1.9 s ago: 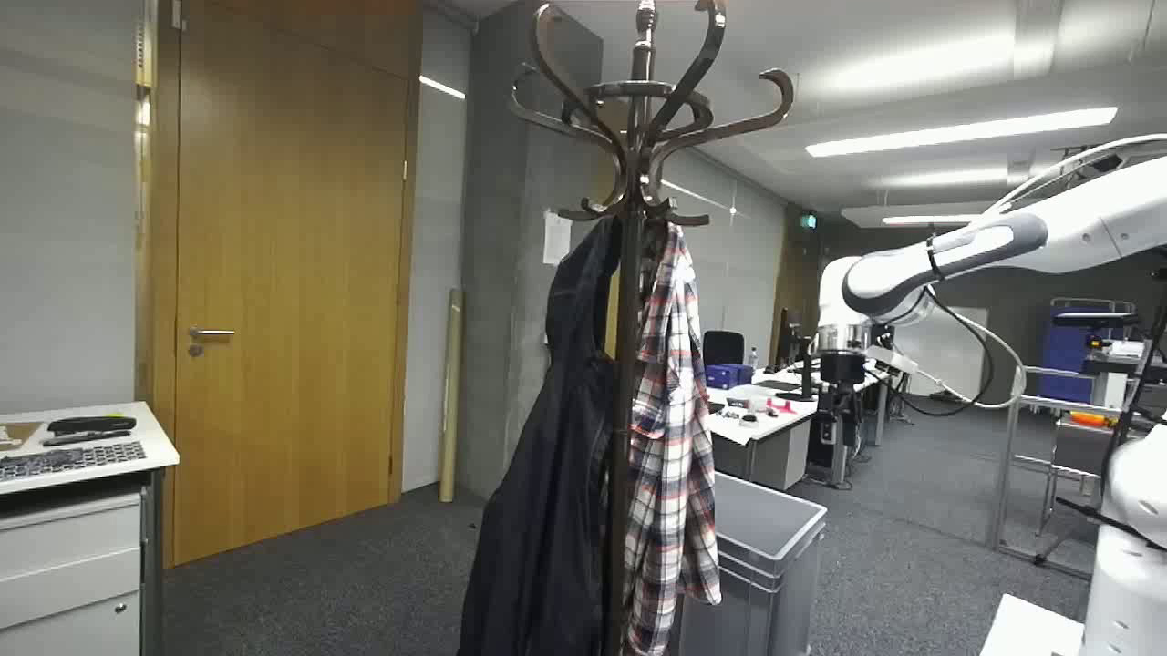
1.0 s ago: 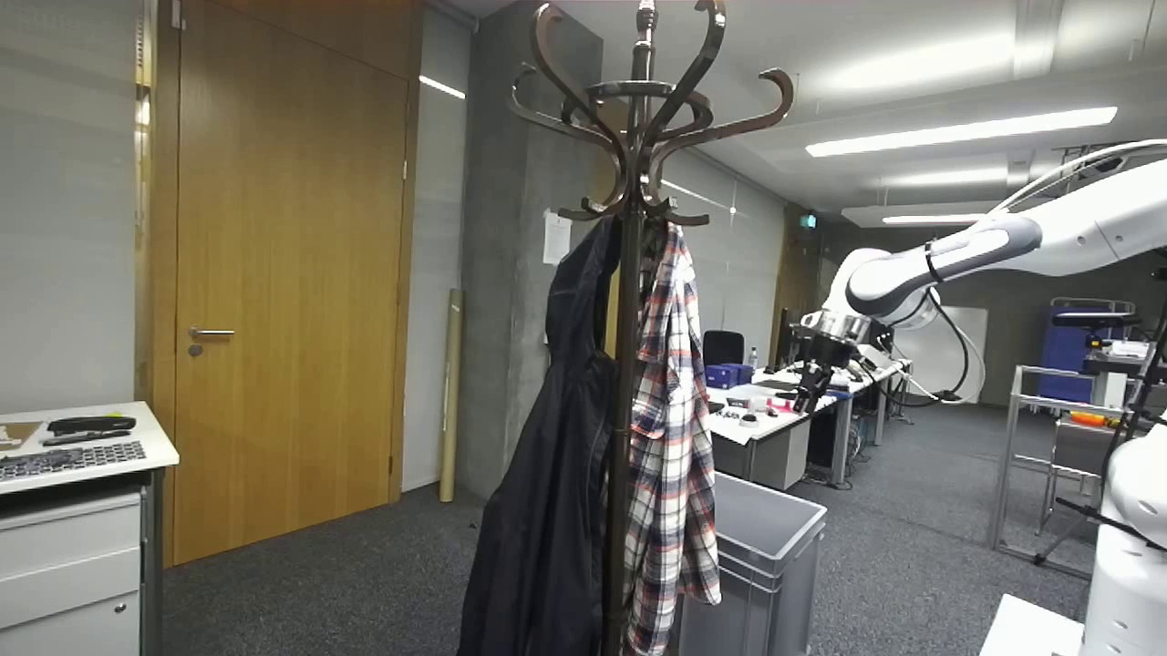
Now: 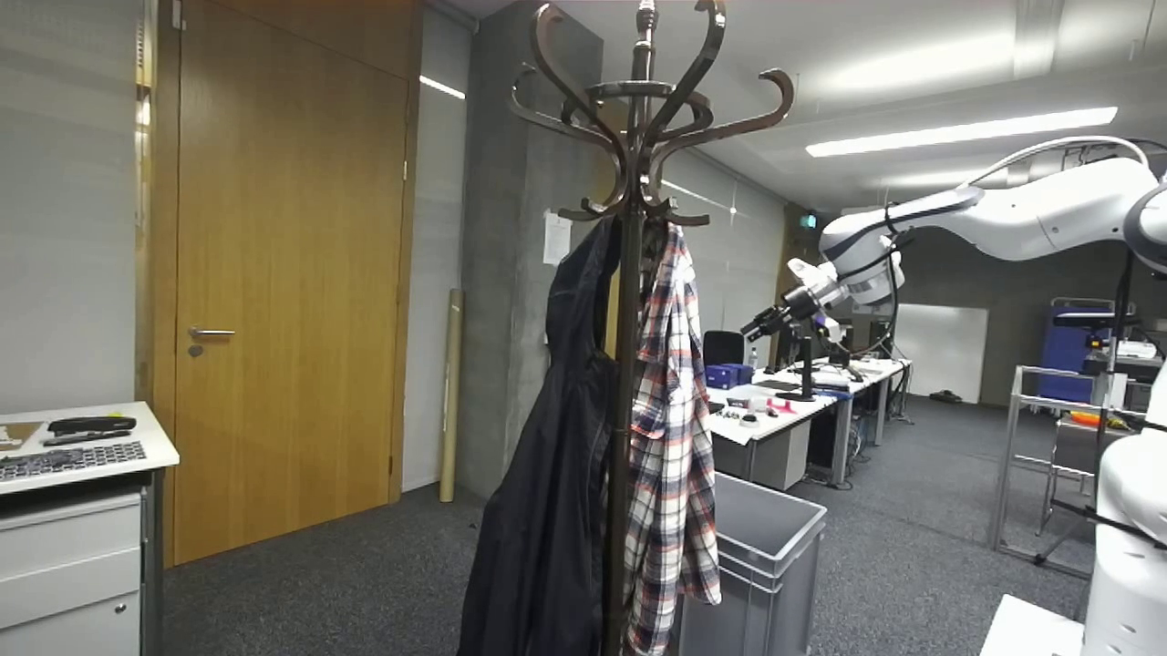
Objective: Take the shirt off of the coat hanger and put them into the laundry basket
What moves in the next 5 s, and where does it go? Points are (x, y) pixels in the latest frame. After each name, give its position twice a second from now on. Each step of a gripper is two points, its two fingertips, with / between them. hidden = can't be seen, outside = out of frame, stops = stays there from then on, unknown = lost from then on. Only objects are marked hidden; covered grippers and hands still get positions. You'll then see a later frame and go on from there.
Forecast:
gripper: (743, 334)/(747, 341) (736, 327)/(741, 335) (732, 310)/(735, 318) (718, 287)/(724, 298) (689, 286)/(697, 298) (675, 276)/(682, 289) (666, 246)/(673, 262) (666, 241)/(673, 257) (687, 257)/(693, 271) (699, 255)/(705, 261) (697, 254)/(708, 256)

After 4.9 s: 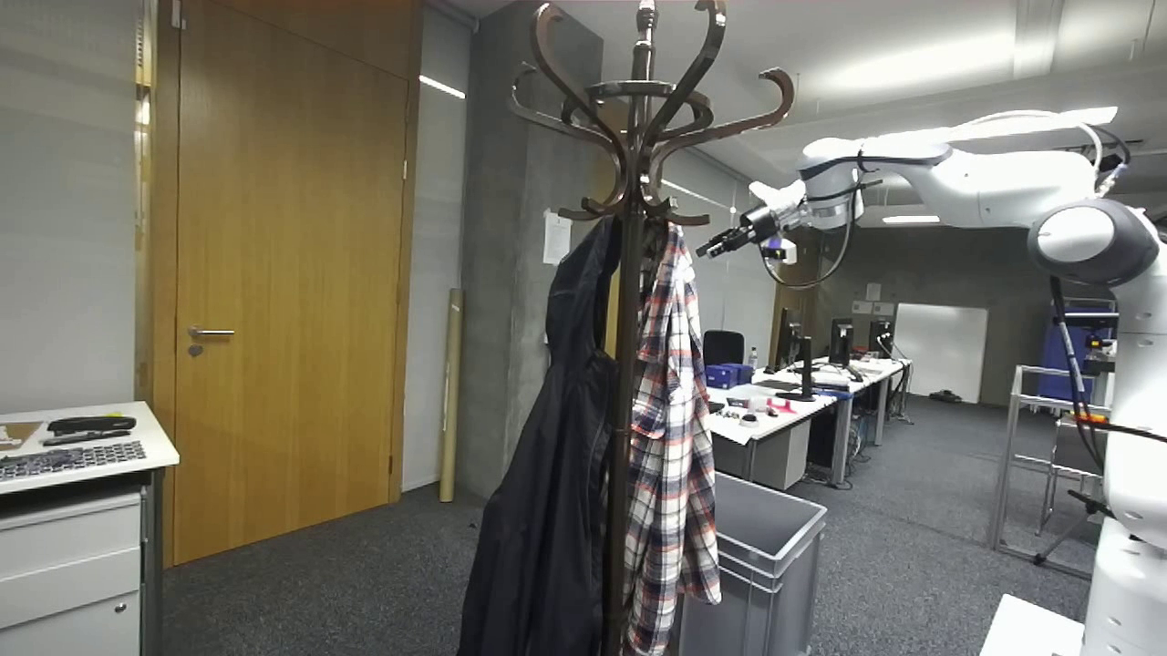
plaid shirt: (671, 446) (671, 446) (671, 446) (671, 446) (671, 446) (672, 444) (677, 430) (693, 418) (703, 419) (707, 438) (701, 464)
gripper: (698, 255)/(708, 257) (690, 243)/(701, 244) (678, 248)/(694, 250) (671, 251)/(690, 257) (671, 254)/(678, 257) (673, 255)/(675, 256) (688, 238)/(689, 239) (709, 217)/(710, 217) (723, 229)/(723, 229) (728, 258)/(727, 259) (709, 310)/(707, 311)

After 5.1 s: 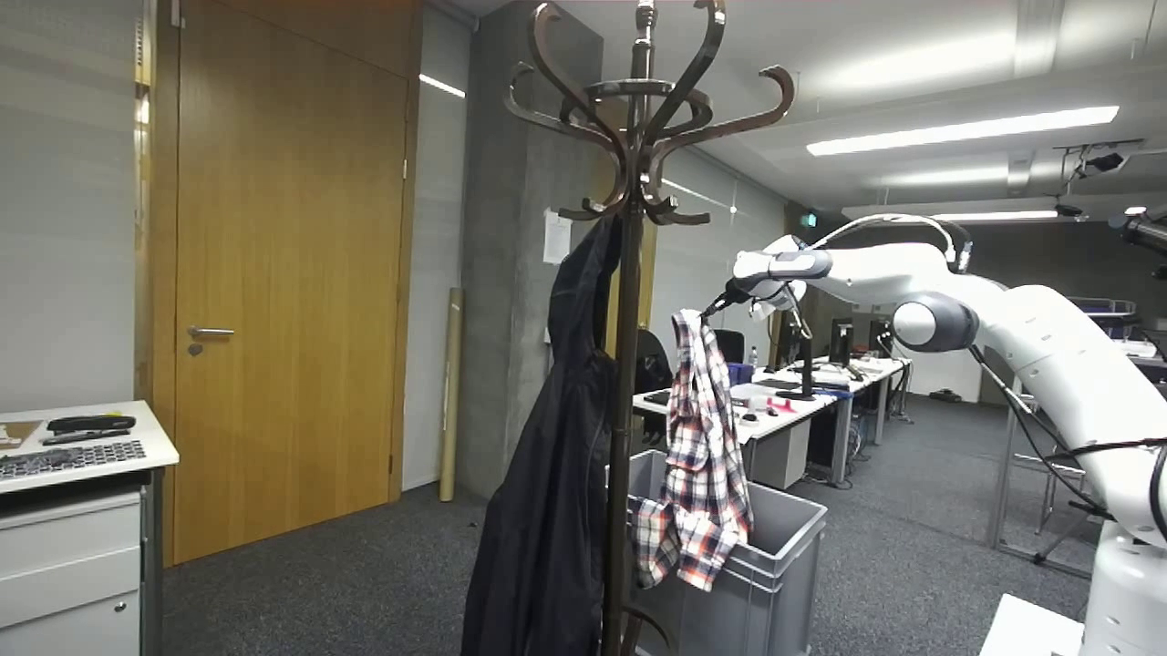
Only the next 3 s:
plaid shirt: (698, 470) (687, 541) stops
gripper: (708, 313)/(704, 316) (717, 287)/(706, 296) (734, 274)/(723, 289) (755, 272)/(750, 290) (788, 256)/(783, 271) (839, 225)/(830, 231) (851, 236)/(836, 231)

